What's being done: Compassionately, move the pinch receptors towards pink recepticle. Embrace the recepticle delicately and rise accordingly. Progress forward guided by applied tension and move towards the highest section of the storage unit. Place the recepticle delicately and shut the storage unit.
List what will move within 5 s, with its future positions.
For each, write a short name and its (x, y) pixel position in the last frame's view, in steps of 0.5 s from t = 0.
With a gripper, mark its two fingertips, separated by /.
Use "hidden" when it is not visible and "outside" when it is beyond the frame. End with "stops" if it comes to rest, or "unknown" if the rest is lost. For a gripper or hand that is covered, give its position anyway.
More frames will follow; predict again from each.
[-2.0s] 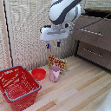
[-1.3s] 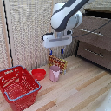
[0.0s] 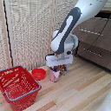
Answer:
pink mug: (55, 74) (55, 74) (55, 74) (55, 69) (54, 61) (53, 49) (54, 34) (61, 18) (69, 8) (76, 6) (84, 5)
gripper: (66, 70)/(56, 72) (65, 71)/(56, 73) (62, 72)/(59, 72) (61, 70)/(60, 70) (59, 58)/(59, 59) (58, 46)/(58, 46) (59, 31)/(59, 32) (68, 16)/(68, 16) (76, 2)/(75, 2) outside (93, 1)/(92, 1)

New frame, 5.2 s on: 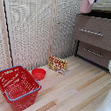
pink mug: (87, 4) (92, 1) (94, 4) hidden hidden hidden hidden hidden hidden hidden hidden
gripper: (96, 0)/(95, 0) outside (105, 0)/(105, 0) (103, 6)/(101, 6) (106, 7)/(97, 8) (106, 5)/(93, 6) (107, 0)/(94, 3) outside/(97, 0) outside/(99, 2) (109, 2)/(96, 8) (104, 9)/(92, 17)

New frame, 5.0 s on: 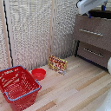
brown drawer with metal handle: (93, 31) (93, 31) (93, 31) (93, 31) (93, 31) (93, 31) (93, 31) (94, 31) (94, 30) (96, 29) (99, 27)
gripper: (104, 9)/(92, 17) (101, 14)/(90, 23) (101, 15)/(90, 25) (99, 18)/(89, 28) (97, 21)/(89, 31) (96, 22)/(90, 32) (92, 27)/(90, 38) (95, 26)/(93, 37) (96, 29)/(94, 36) (99, 29)/(99, 31) (106, 27)/(105, 29)

